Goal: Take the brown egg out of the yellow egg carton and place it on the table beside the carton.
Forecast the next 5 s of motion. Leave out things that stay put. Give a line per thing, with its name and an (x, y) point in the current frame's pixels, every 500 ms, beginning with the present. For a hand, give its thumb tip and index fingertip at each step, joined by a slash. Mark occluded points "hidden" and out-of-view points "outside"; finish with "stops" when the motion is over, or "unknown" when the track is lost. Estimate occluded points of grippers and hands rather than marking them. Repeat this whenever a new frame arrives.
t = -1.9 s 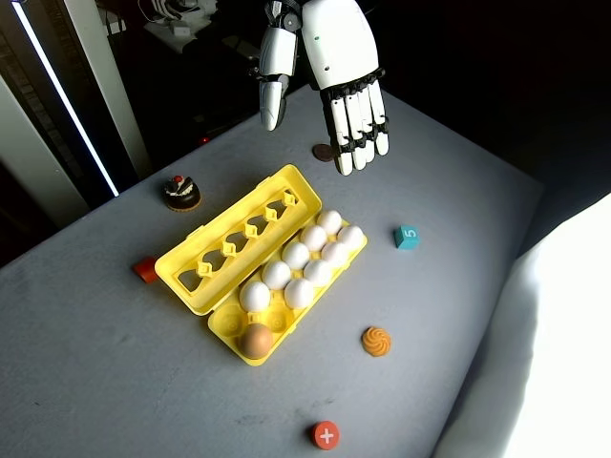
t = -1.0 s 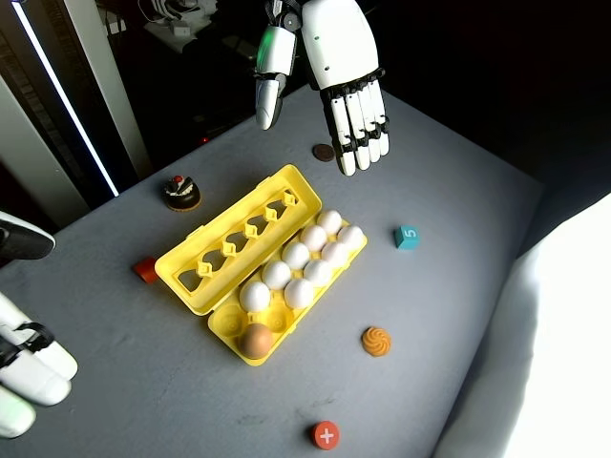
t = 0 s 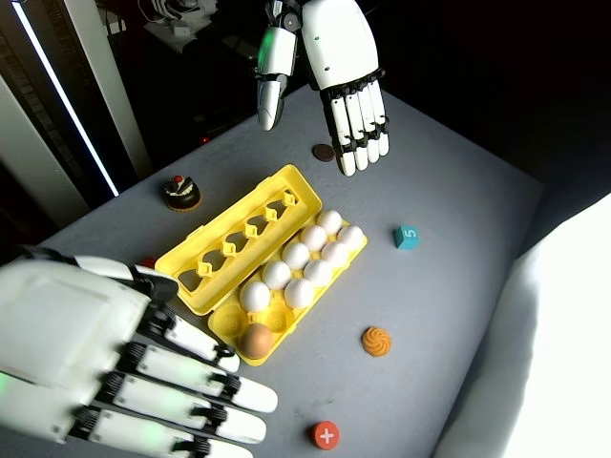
brown egg: (256, 341) (256, 341) hidden hidden hidden hidden hidden hidden hidden (207, 400) (204, 401)
left robot hand: (174, 288)/(234, 365) (203, 323)/(250, 388) (216, 323)/(262, 371) (229, 323)/(275, 354) (236, 324)/(277, 347) (241, 324)/(281, 346) (249, 322)/(295, 345) (240, 345)/(287, 372) (214, 364)/(253, 399) (197, 375)/(231, 415) (195, 376)/(230, 417)

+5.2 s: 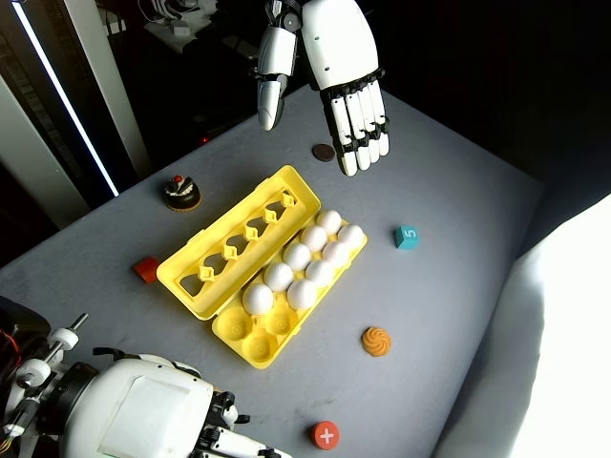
brown egg: (204, 402) hidden hidden (206, 400) (206, 400) hidden hidden hidden (218, 395) (218, 402) (217, 409)
left robot hand: (196, 377)/(230, 418) (199, 375)/(234, 413) (199, 374)/(234, 411) (198, 375)/(232, 413) (197, 375)/(231, 414) (194, 380)/(231, 414) (192, 376)/(231, 413) (189, 372)/(232, 411) (163, 359)/(198, 400) (100, 331)/(112, 374) (37, 302)/(26, 348)

